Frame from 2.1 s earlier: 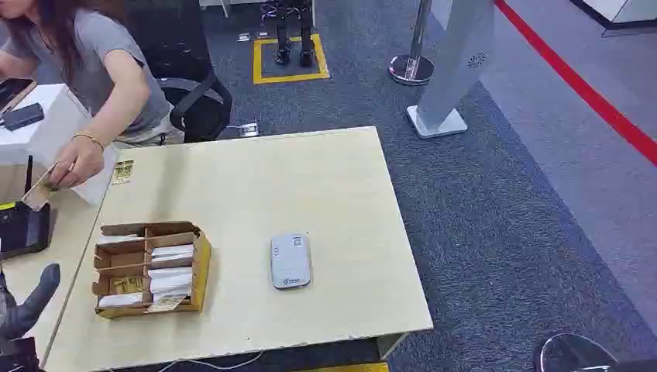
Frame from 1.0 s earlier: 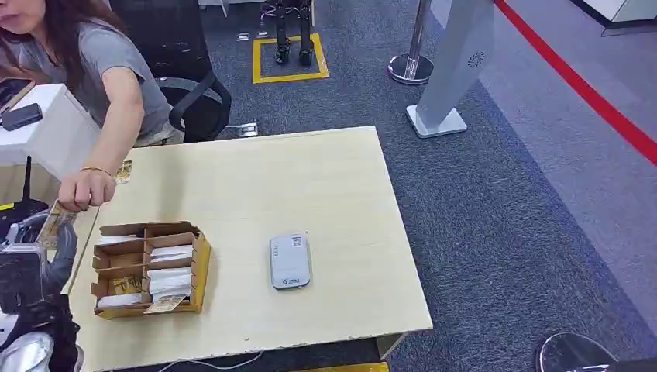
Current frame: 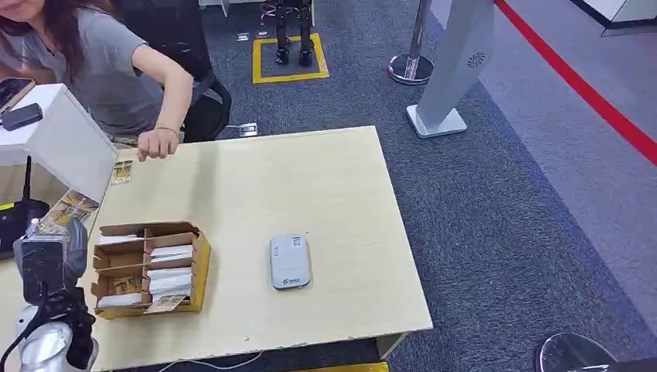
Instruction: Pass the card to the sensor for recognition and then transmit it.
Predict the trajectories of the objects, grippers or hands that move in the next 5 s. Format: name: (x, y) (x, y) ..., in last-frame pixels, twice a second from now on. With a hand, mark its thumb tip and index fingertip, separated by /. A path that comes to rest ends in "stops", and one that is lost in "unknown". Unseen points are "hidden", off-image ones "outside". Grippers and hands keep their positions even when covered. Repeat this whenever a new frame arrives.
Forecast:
printed gold card: (66, 212) (102, 206) (97, 168) (153, 161) (229, 196) (277, 224) (291, 239) (293, 244) (294, 246) (282, 237) (213, 195)
left robot hand: (75, 220)/(46, 221) (108, 214)/(82, 210) (105, 175)/(76, 169) (158, 168)/(142, 158) (232, 198)/(226, 189) (275, 228)/(277, 219) (290, 243)/(295, 236) (293, 248)/(299, 241) (296, 249)/(302, 242) (285, 242)/(290, 234) (216, 201)/(213, 192)
human hand on the right: (143, 150)/(142, 160) (193, 158)/(195, 165) (192, 158)/(195, 165) (192, 158)/(195, 165) (189, 160)/(192, 169) (192, 169)/(203, 182) (192, 170)/(203, 182) (192, 170)/(203, 182) (192, 170)/(203, 182) (186, 165)/(197, 178) (153, 144)/(165, 157)

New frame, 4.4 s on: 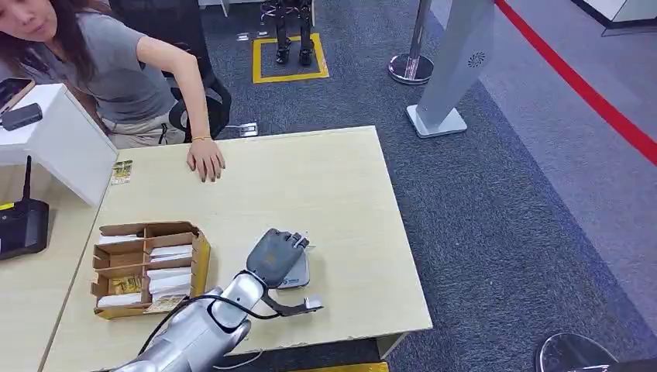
printed gold card: (296, 246) (227, 203) (158, 160) (107, 128) (131, 135) (152, 150) (163, 165) stops
left robot hand: (299, 250)/(306, 243) (230, 209)/(229, 200) (162, 168)/(151, 158) (109, 138)/(86, 122) (120, 149)/(69, 109) (130, 159)/(63, 103) (108, 194)/(54, 142) (43, 275)/(20, 233) (26, 325)/(2, 283) (76, 330)/(30, 276) (109, 340)/(78, 278)
human hand on the right: (192, 170)/(203, 182) (160, 149)/(171, 161) (127, 128)/(139, 141) (105, 113)/(116, 126) (122, 122)/(130, 133) (140, 137)/(148, 148) (153, 152)/(160, 165) (156, 153)/(158, 171) stops

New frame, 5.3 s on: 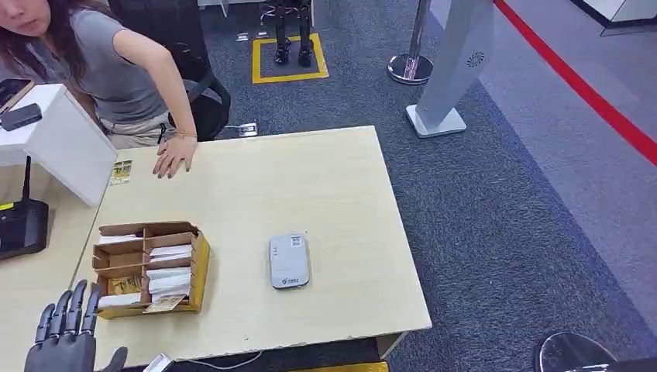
printed gold card: (165, 302) (165, 302) (165, 302) (165, 302) (165, 302) (165, 302) (166, 303) (167, 302) (160, 283) (153, 253) hidden
left robot hand: (123, 349)/(97, 285) (146, 341)/(126, 281) (157, 333)/(143, 274) (162, 331)/(149, 272) (168, 330)/(156, 271) (172, 328)/(163, 270) (169, 318)/(164, 292) (166, 308)/(162, 298) (159, 289)/(153, 281) (152, 262)/(144, 255) (84, 174)/(77, 164)
human hand on the right: (158, 154)/(154, 174) (158, 154)/(154, 174) (158, 154)/(154, 174) (158, 154)/(154, 174) (158, 154)/(154, 174) (158, 154)/(154, 174) (158, 154)/(154, 174) (158, 154)/(154, 174) (158, 154)/(154, 174) (158, 154)/(155, 174) (145, 145)/(157, 171)

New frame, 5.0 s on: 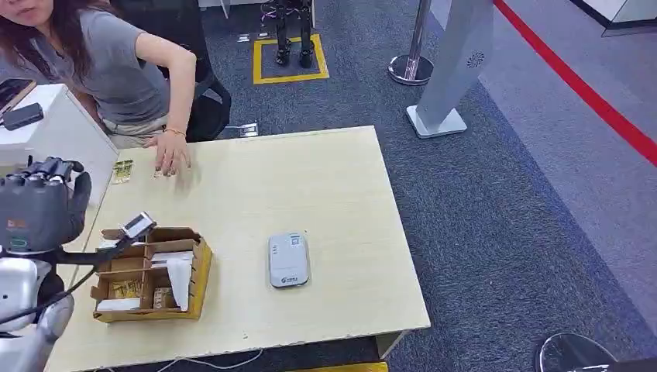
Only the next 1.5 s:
printed gold card: hidden (14, 125) (36, 118) (205, 162)
left robot hand: (84, 174)/(77, 164) (16, 138)/(12, 125) (23, 152)/(5, 98) (15, 156)/(0, 111)
human hand on the right: (145, 145)/(157, 171) (28, 117)/(26, 149) (48, 110)/(39, 125) (204, 152)/(214, 156)

